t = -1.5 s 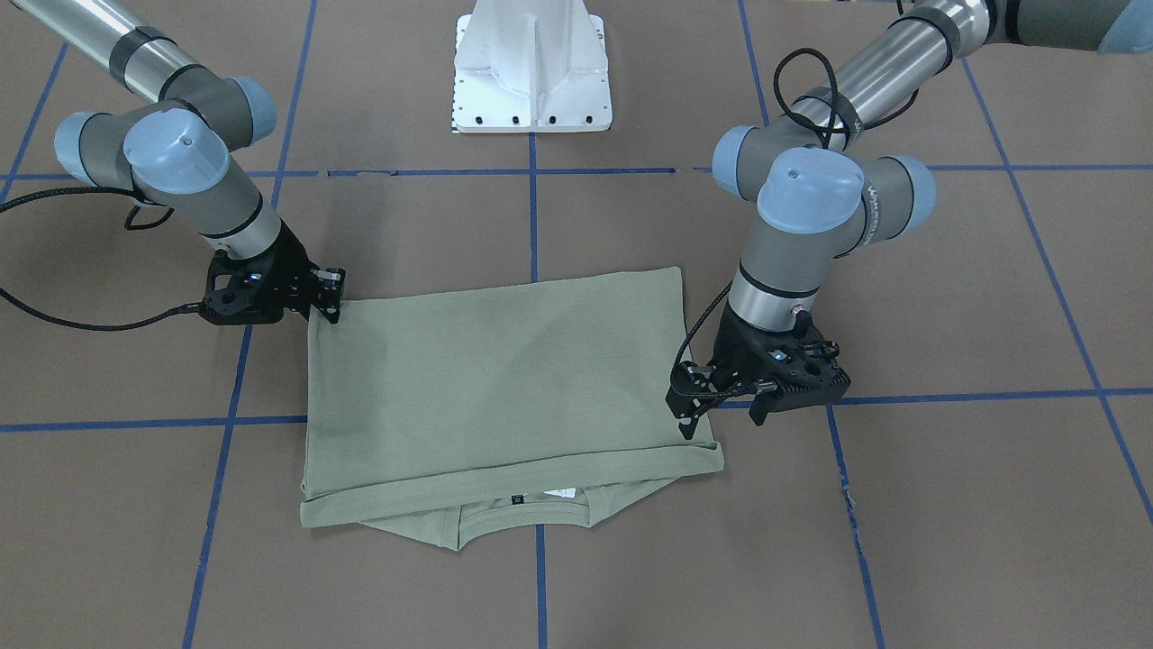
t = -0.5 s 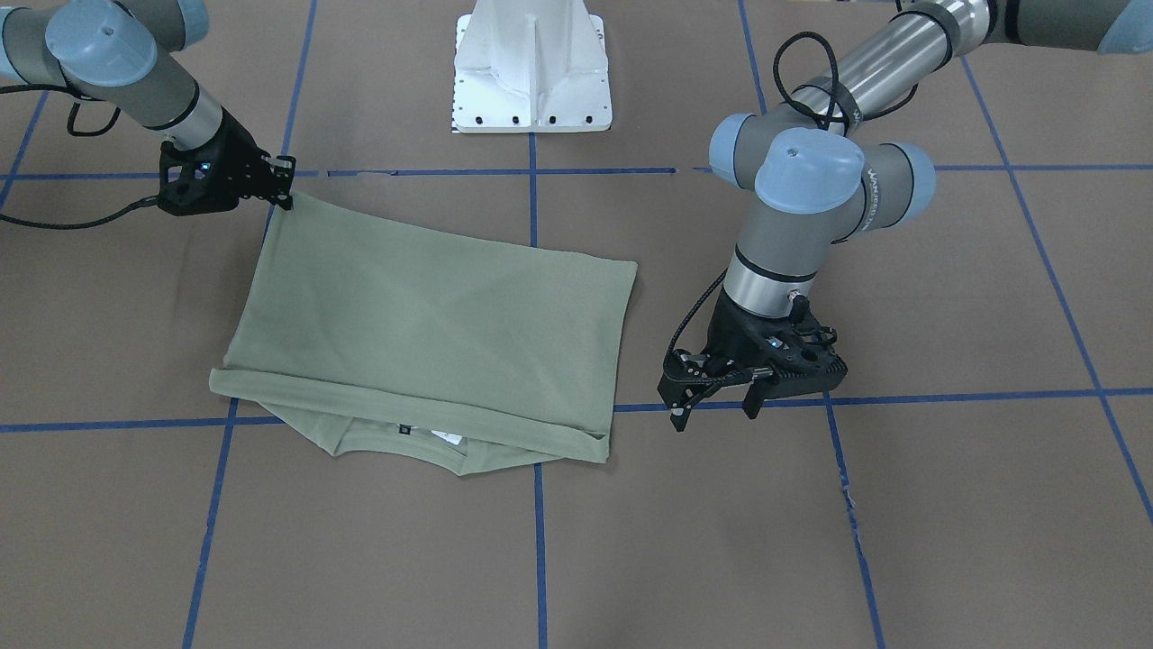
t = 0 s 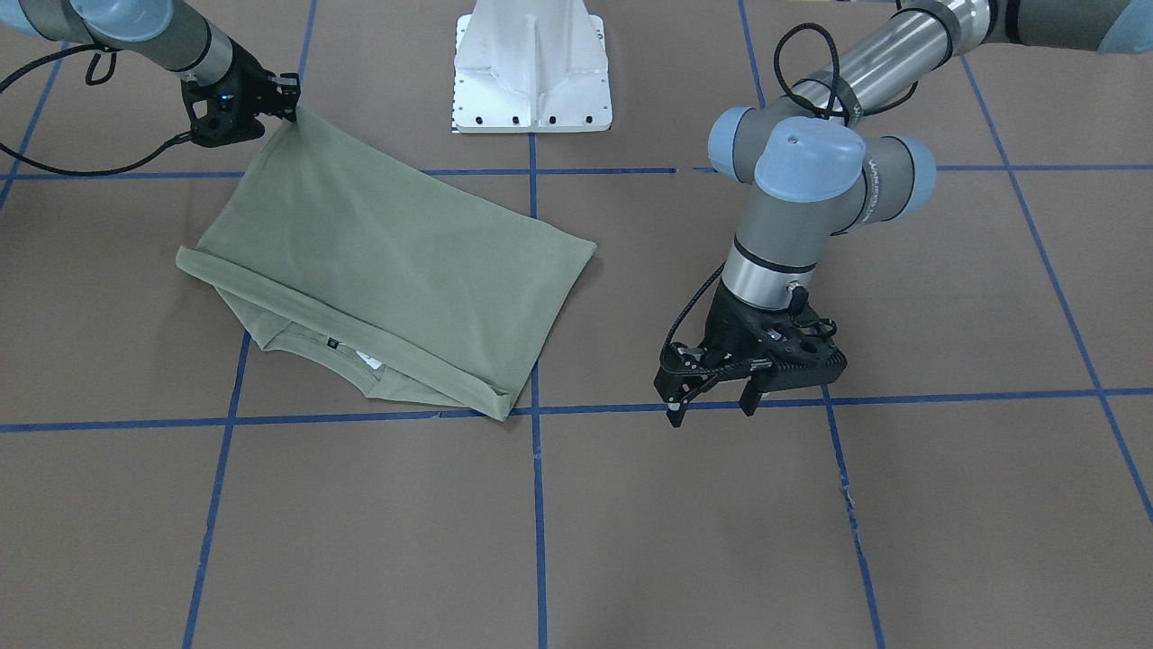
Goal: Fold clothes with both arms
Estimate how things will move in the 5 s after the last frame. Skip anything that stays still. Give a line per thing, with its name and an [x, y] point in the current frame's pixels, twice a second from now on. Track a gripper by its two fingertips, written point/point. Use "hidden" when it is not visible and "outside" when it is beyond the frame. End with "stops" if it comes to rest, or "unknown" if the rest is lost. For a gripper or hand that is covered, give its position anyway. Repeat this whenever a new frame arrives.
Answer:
olive green shirt: [384, 272] [384, 272] [384, 272] [384, 272] [384, 272] [389, 276] [397, 281] [432, 312] [479, 355] [517, 391] [525, 408]
robot's left gripper: [742, 413]/[675, 422] [732, 404]/[665, 412] [653, 306]/[596, 313] [602, 233]/[552, 246] [600, 236]/[553, 252] [582, 247]/[564, 253] [580, 259]/[577, 260] [643, 329]/[640, 330] [674, 435]/[671, 436] [647, 525]/[643, 526] [648, 555]/[628, 559]
robot's right gripper: [294, 117]/[292, 118] [312, 100]/[277, 108] [297, 151]/[241, 163] [290, 180]/[233, 192] [289, 182]/[232, 194] [285, 183]/[228, 194] [280, 184]/[223, 195] [279, 186]/[222, 197] [279, 191]/[222, 201] stops

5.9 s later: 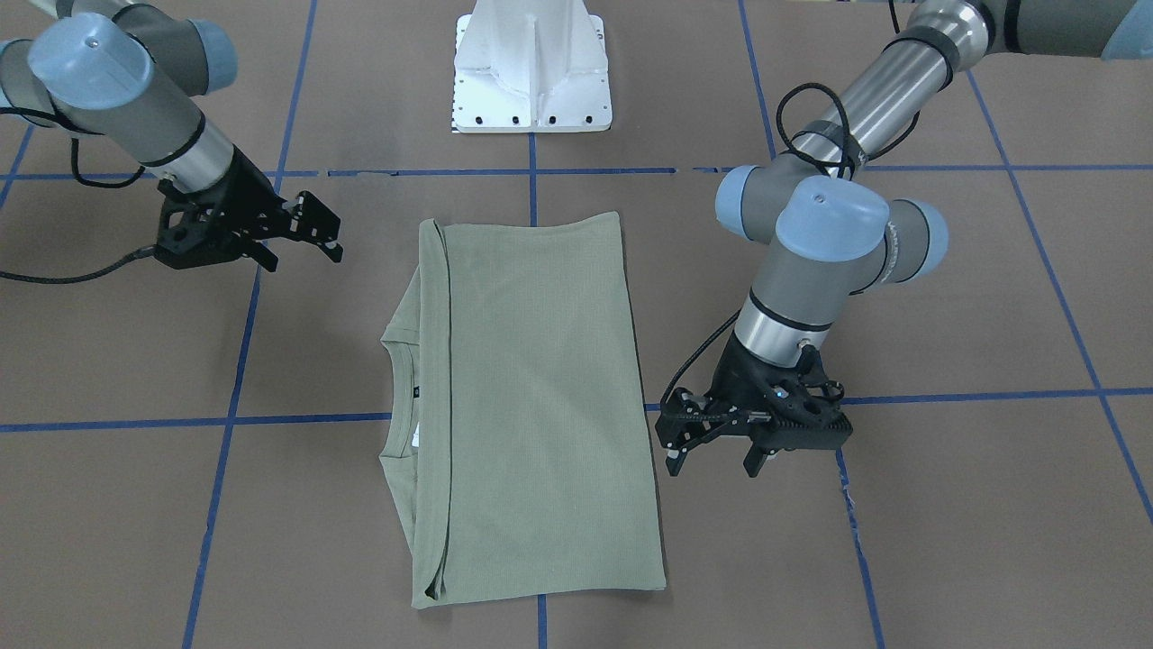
robot's left gripper: [743, 477]/[671, 475] [763, 392]/[693, 384] [772, 375]/[703, 366] [772, 374]/[704, 366] [771, 375]/[703, 366] [770, 374]/[702, 365] [769, 373]/[700, 364] [766, 373]/[698, 364] [764, 373]/[696, 364] stops
robot's right gripper: [337, 257]/[277, 266] [414, 311]/[348, 319] [452, 340]/[386, 345] [465, 348]/[400, 353] [456, 345]/[393, 350] [449, 344]/[386, 348] [442, 344]/[380, 349] [437, 346]/[374, 350] [433, 347]/[369, 351] [421, 352]/[356, 355] [393, 353]/[327, 358]

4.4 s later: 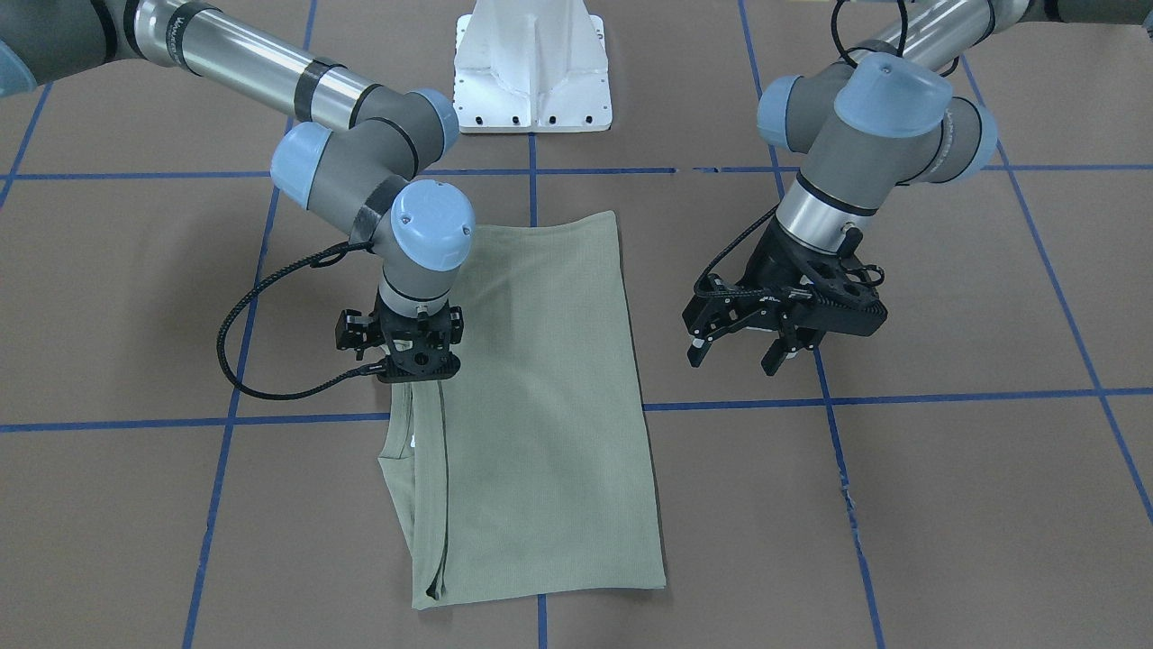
robot's left gripper: [762, 372]/[694, 363] [757, 370]/[689, 362] [749, 369]/[681, 360] [747, 368]/[679, 359] [721, 342]/[658, 335] [638, 258]/[587, 262] [609, 217]/[563, 230] [621, 211]/[575, 228] [622, 212]/[577, 230] [619, 217]/[579, 233] [612, 223]/[584, 234]
robot's right gripper: [426, 351]/[361, 355] [401, 353]/[335, 357] [370, 352]/[303, 358] [374, 356]/[305, 363] [400, 339]/[329, 350] [402, 292]/[330, 306] stops

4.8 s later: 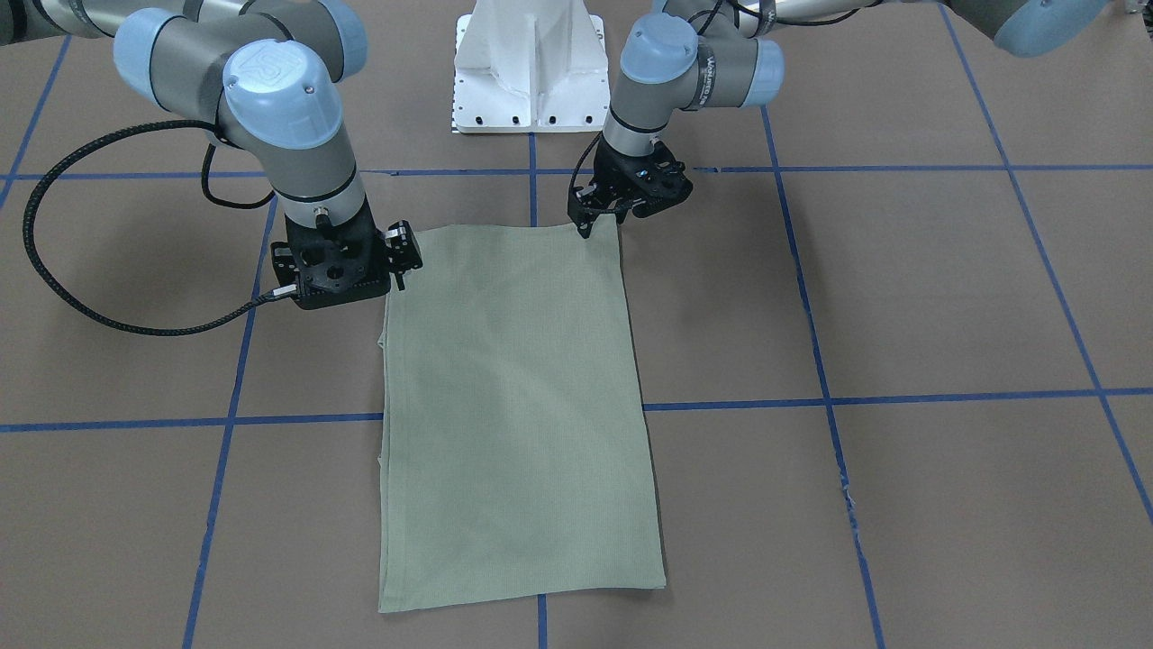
olive green shirt: [515, 413] [515, 413] [515, 412] [515, 404] [515, 403] [515, 401] [515, 400] [515, 398] [515, 396] [516, 391] [518, 383]
robot's left gripper: [615, 222]/[582, 235] [603, 227]/[590, 232] [595, 225]/[592, 226] [585, 207]/[582, 207] [578, 197]/[576, 198] stops
robot's right gripper: [398, 286]/[325, 300] [397, 287]/[325, 301] [398, 285]/[326, 298] [423, 252]/[353, 258] [453, 216]/[389, 209] [460, 216]/[404, 203] [460, 222]/[409, 203] [456, 231]/[407, 209] [456, 231]/[407, 210] [443, 228]/[425, 220] [442, 224]/[439, 223]

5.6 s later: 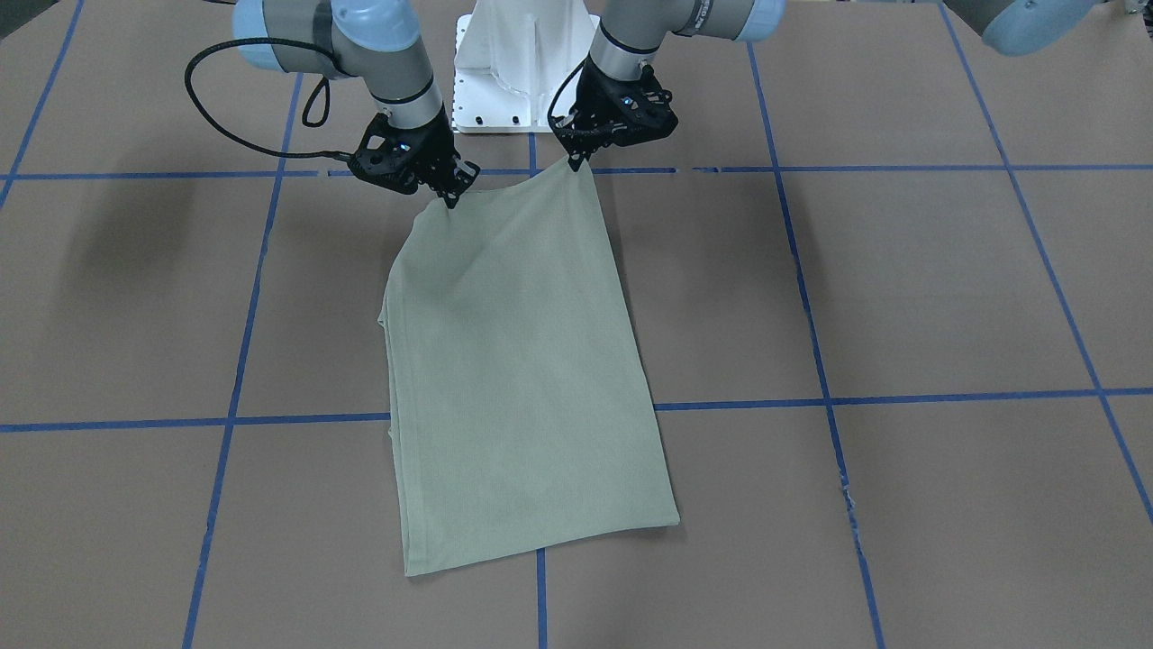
olive green shirt: [521, 373] [524, 348] [528, 324] [533, 329] [538, 362] [538, 370] stops
robot's left gripper: [576, 168]/[574, 169] [577, 109]/[574, 110] [585, 118]/[582, 118] [617, 191]/[614, 191] [621, 271]/[618, 272] [638, 318]/[635, 319] [665, 380]/[655, 383] [736, 396]/[674, 417] [841, 405]/[769, 416] [1118, 418]/[1025, 412] outside
robot's right gripper: [452, 205]/[450, 205] [456, 140]/[453, 139] [459, 147]/[456, 147] [458, 226]/[456, 226] [471, 306]/[468, 305] [486, 350]/[483, 348] [493, 393]/[480, 387] [498, 434]/[445, 406] [440, 440]/[376, 414] [218, 409]/[135, 401] outside

